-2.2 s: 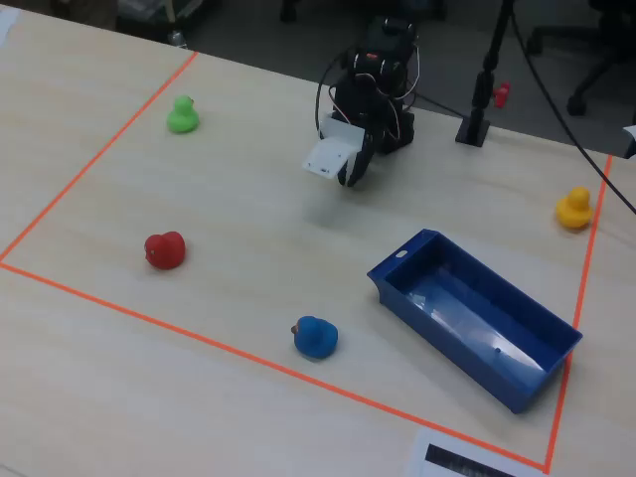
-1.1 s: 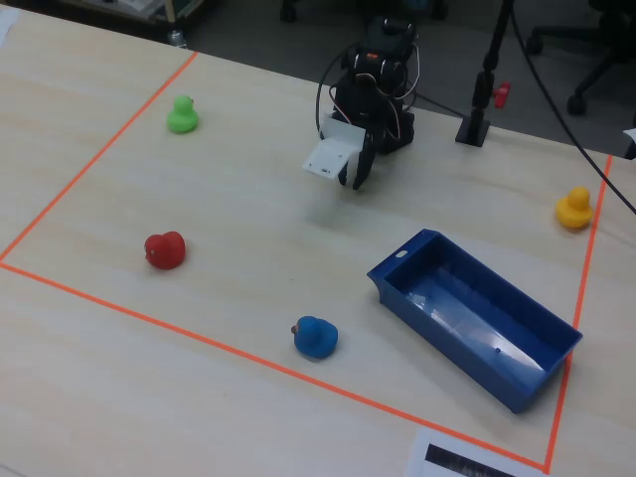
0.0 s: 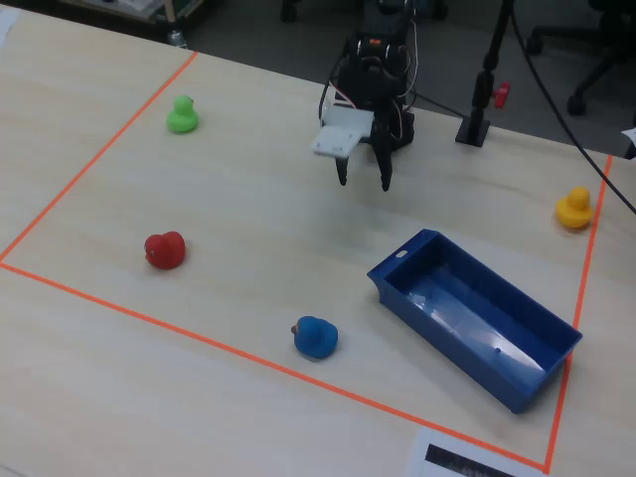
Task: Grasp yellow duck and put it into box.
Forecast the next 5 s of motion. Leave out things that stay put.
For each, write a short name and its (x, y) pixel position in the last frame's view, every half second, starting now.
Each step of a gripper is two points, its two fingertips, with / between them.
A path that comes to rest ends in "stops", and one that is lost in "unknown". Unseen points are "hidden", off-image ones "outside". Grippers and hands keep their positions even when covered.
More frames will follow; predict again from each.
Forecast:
gripper: (345, 189)/(378, 196) (440, 190)/(483, 189) (478, 197)/(515, 193) (483, 216)/(516, 206) (521, 224)/(556, 211) (583, 186)/(606, 168) (596, 181)/(608, 165) (584, 195)/(601, 177) (575, 206)/(591, 187) (576, 205)/(593, 182) (588, 199)/(603, 175)

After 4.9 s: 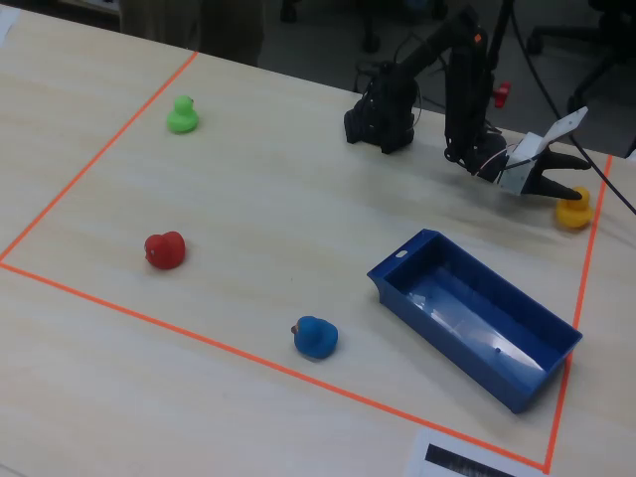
yellow rubber duck: (574, 209) (574, 209) (574, 209) (572, 213) (575, 207) (561, 208) (518, 239) (489, 277) (476, 303) (470, 315) (468, 315)
gripper: (585, 199)/(599, 175) (593, 204)/(606, 180) (598, 210)/(606, 196) (596, 209)/(597, 207) (601, 202)/(603, 199) (600, 187)/(603, 185) (526, 234)/(531, 233) (502, 278)/(507, 277) (489, 289)/(500, 287) (490, 286)/(512, 282) (437, 209)/(437, 209)

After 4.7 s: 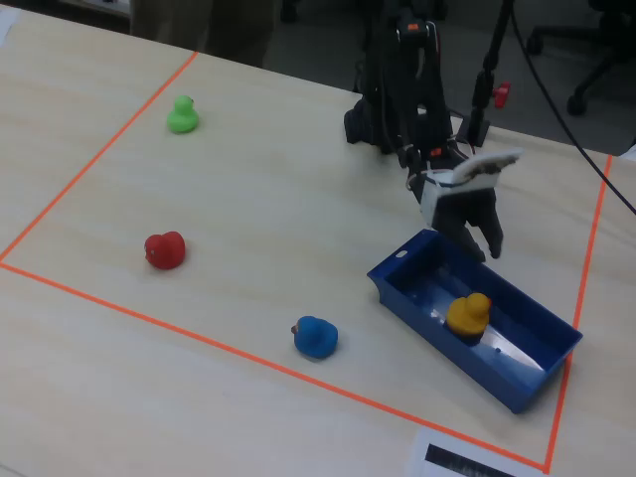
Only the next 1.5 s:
gripper: (484, 262)/(487, 262) (413, 171)/(413, 171) (349, 154)/(349, 154) (348, 182)/(348, 182)

